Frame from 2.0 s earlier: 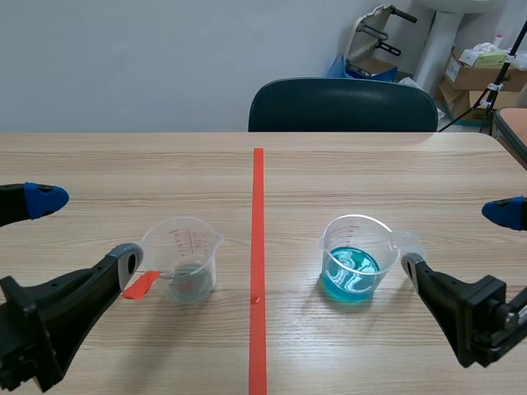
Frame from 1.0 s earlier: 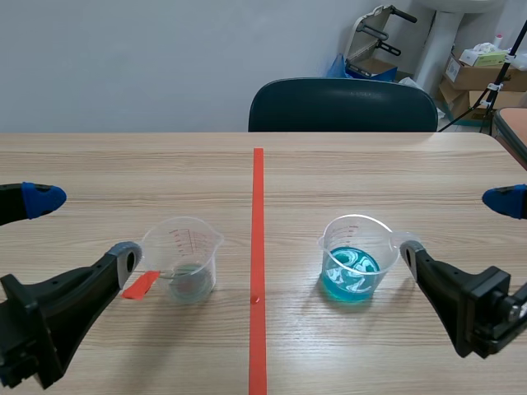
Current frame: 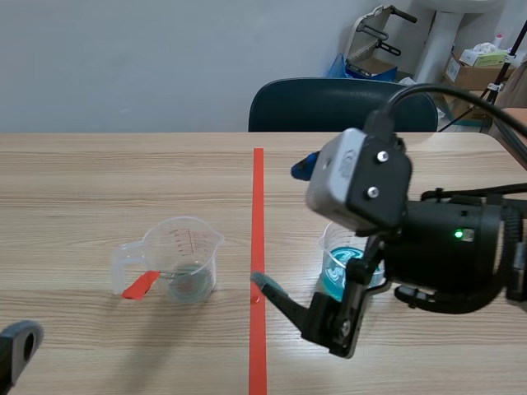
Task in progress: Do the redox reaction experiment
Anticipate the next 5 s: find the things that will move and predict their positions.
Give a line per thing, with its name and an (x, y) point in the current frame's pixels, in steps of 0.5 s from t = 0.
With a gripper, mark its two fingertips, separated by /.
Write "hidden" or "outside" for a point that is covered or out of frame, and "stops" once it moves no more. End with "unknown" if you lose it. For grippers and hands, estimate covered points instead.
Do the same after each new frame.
metal strip with red tab: (163, 278) (163, 278) (163, 278) (165, 264) (168, 239) (161, 189) (146, 158) (146, 151) (146, 143) stops
robot's left gripper: outside/(19, 320) outside/(16, 312) outside/(16, 310) outside/(16, 310) outside/(16, 306) stops
robot's right gripper: (267, 268)/(304, 174) (186, 310)/(198, 209) (142, 291)/(151, 206) (149, 239)/(150, 234) (162, 191)/(162, 189) (146, 125)/(147, 123) (124, 53)/(125, 51) (121, 48)/(122, 46) stops

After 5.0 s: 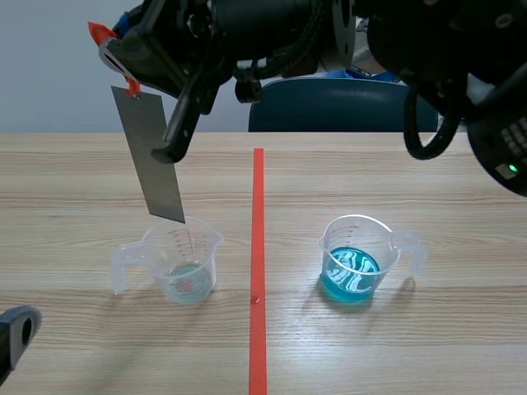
metal strip with red tab: (146, 141) (146, 141) (146, 141) (146, 141) (146, 141) (146, 141) (190, 130) (298, 127) (370, 152) (384, 158) (383, 157)
robot's right gripper: (121, 48)/(122, 47) (121, 48)/(122, 47) (121, 48)/(122, 47) (121, 48)/(122, 47) (121, 48)/(122, 47) (121, 48)/(122, 47) (178, 36)/(179, 35) (326, 27)/(326, 25) (394, 80)/(394, 78) (401, 76)/(402, 75) (400, 74)/(401, 72)

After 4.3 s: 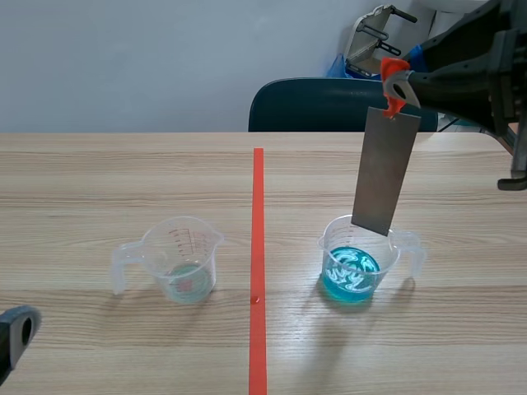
robot's left gripper: outside/(16, 306) outside/(16, 306) outside/(16, 306) outside/(16, 306) outside/(16, 306) outside/(16, 306) outside/(16, 306) outside/(16, 306) outside/(19, 282) (111, 234)/(122, 240) (263, 217)/(263, 217)

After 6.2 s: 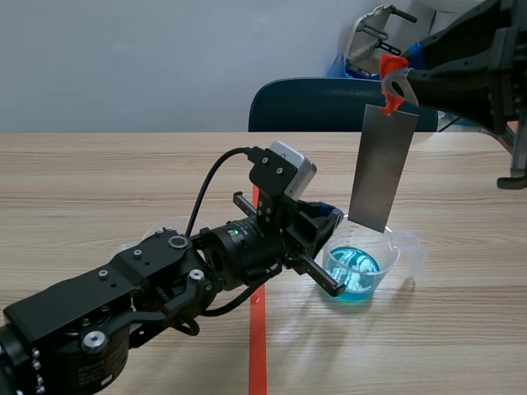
robot's left gripper: (334, 213)/(334, 213) (297, 235)/(297, 235) (256, 271)/(285, 298) (235, 257)/(299, 317) (234, 251)/(299, 311) (234, 251)/(298, 311) (234, 255)/(298, 315) stops

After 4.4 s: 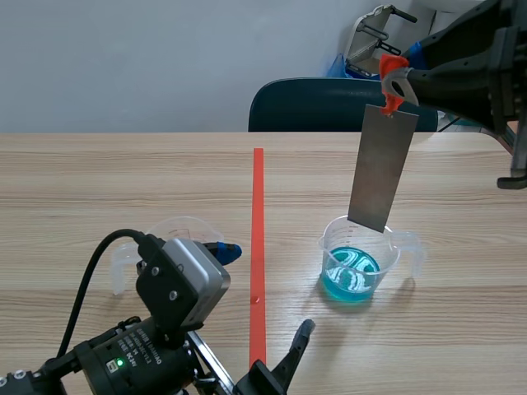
metal strip with red tab: (382, 156) (382, 156) (382, 156) (376, 167) (376, 185) (377, 211) (373, 230) stops
robot's right gripper: (400, 74)/(401, 72) (400, 74)/(401, 72) (400, 74)/(401, 72) (392, 86)/(393, 85) (391, 117)/(392, 116) (399, 145)/(399, 144) (394, 180)/(394, 179) stops

